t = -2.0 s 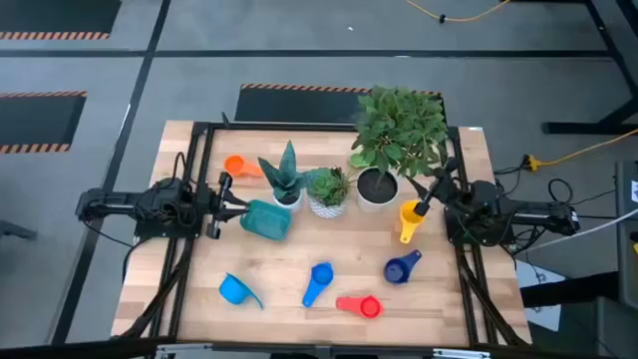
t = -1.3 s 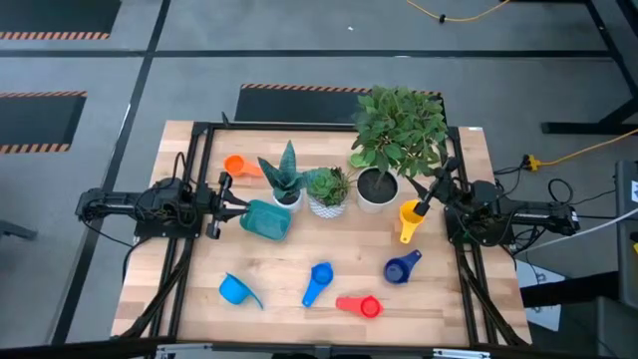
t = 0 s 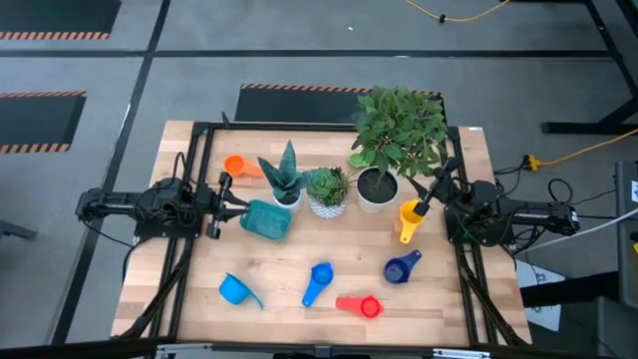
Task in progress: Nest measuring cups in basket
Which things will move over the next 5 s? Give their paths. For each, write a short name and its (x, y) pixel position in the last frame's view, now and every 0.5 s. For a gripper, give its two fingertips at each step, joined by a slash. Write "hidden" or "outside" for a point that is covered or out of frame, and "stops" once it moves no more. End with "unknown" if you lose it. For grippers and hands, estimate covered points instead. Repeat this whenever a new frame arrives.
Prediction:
robot's left gripper: (250, 205)/(249, 210) (251, 200)/(250, 205) (251, 197)/(250, 206) (251, 189)/(251, 204) (248, 192)/(244, 208) (258, 211)/(251, 225) (257, 247)/(250, 257) (247, 258)/(244, 267) (250, 256)/(251, 263) (242, 272)/(244, 279) (238, 277)/(241, 284)

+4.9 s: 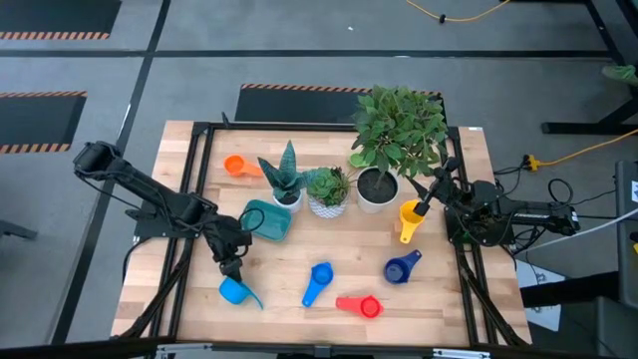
light blue measuring cup: (238, 290) (238, 291) (238, 292) (241, 289) (244, 284) (247, 280) (262, 270) (264, 262) (261, 263) (257, 265) (257, 270)
robot's left gripper: (238, 276)/(241, 283) (236, 284)/(238, 292) (235, 286)/(238, 294) (233, 288)/(235, 296) (234, 290)/(235, 294) (246, 290)/(245, 291) (260, 282)/(259, 283) (258, 275)/(257, 277) (252, 277)/(251, 279) (251, 279)/(250, 280) (250, 281)/(246, 284)

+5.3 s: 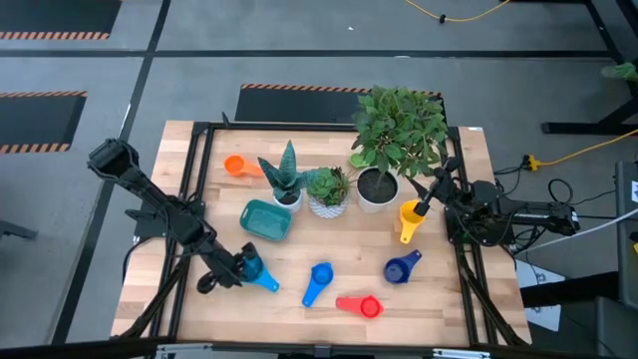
robot's left gripper: (248, 283)/(243, 287) (251, 281)/(240, 288) (255, 276)/(245, 285) (258, 279)/(247, 289) (259, 270)/(250, 283) (271, 213)/(273, 228) (274, 206)/(276, 221) stops
robot's right gripper: (406, 175)/(411, 166) (406, 175)/(411, 166) (406, 175)/(411, 166) (406, 175)/(411, 166) (406, 175)/(411, 166) (406, 175)/(411, 166) (406, 175)/(411, 166) (403, 190)/(404, 182) (417, 180)/(416, 173) (423, 186)/(420, 179) (406, 209)/(406, 206)

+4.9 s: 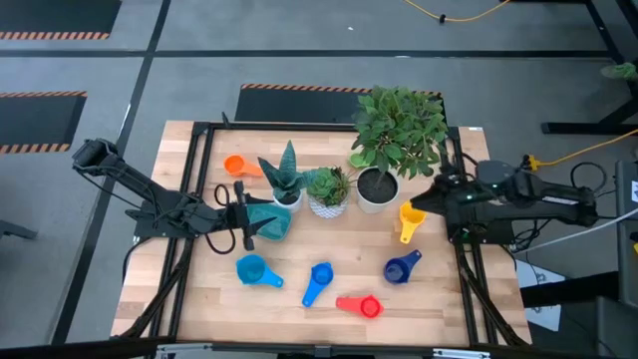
robot's right gripper: (410, 207)/(409, 203) (405, 219)/(408, 215) (404, 214)/(409, 210) (403, 215)/(409, 210) (401, 217)/(407, 212) (397, 215)/(404, 210) (401, 217)/(407, 212) (404, 220)/(410, 215) (403, 222)/(409, 216) (407, 222)/(409, 221) (407, 225)/(407, 225)

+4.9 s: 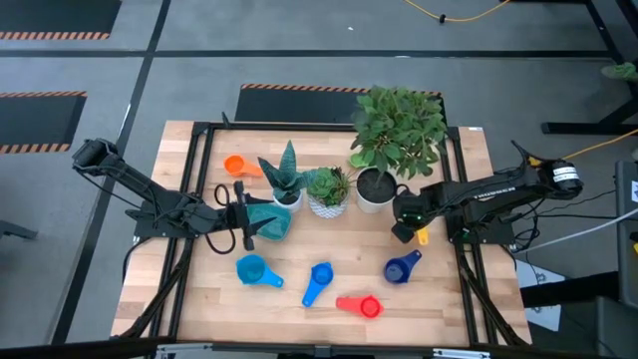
yellow measuring cup: (415, 220) (409, 233) (386, 246) (335, 241) (320, 243) (308, 241) (295, 239) (292, 238) (298, 238) stops
robot's left gripper: (275, 202)/(277, 216) (275, 202)/(277, 216) (275, 202)/(277, 216) (274, 200)/(277, 214) (273, 208)/(275, 221) (274, 216)/(275, 223) (272, 223)/(274, 223) (273, 226)/(276, 225) (275, 228)/(278, 226) (281, 231)/(284, 228) (282, 228)/(285, 224)
robot's right gripper: (408, 224)/(408, 224) (398, 236)/(399, 235) (375, 248)/(375, 248) (326, 245)/(326, 244) (309, 247)/(309, 246) (300, 247)/(300, 246) (291, 247)/(291, 247) (292, 247)/(292, 247) (298, 247)/(298, 246) stops

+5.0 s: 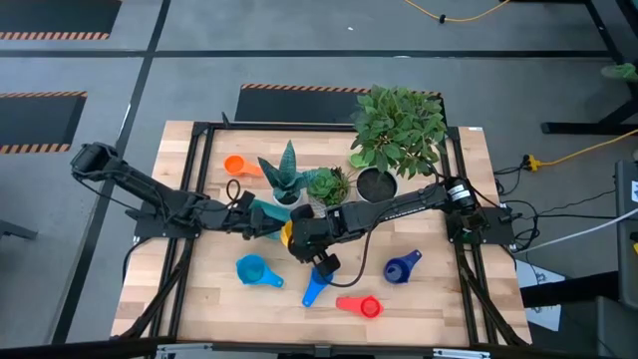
yellow measuring cup: (301, 238) (304, 238) (307, 238) (308, 238) (308, 238) (308, 238) (308, 238) (308, 238) (308, 239) (306, 247) (291, 265)
robot's left gripper: (282, 228)/(285, 224) (286, 234)/(290, 230) (290, 234)/(293, 229) (291, 232)/(293, 229) (291, 231)/(293, 228) (291, 230)/(293, 229) (292, 230)/(292, 229) (292, 230)/(292, 230) (291, 231)/(291, 231) (290, 239)/(290, 239) (273, 260)/(273, 260)
robot's right gripper: (302, 247)/(301, 247) (305, 247)/(305, 246) (308, 247)/(308, 246) (308, 247)/(308, 246) (308, 247)/(308, 246) (309, 247)/(308, 246) (309, 247)/(308, 246) (309, 249)/(307, 245) (310, 250)/(305, 242) (337, 261)/(331, 253) (362, 255)/(357, 247)

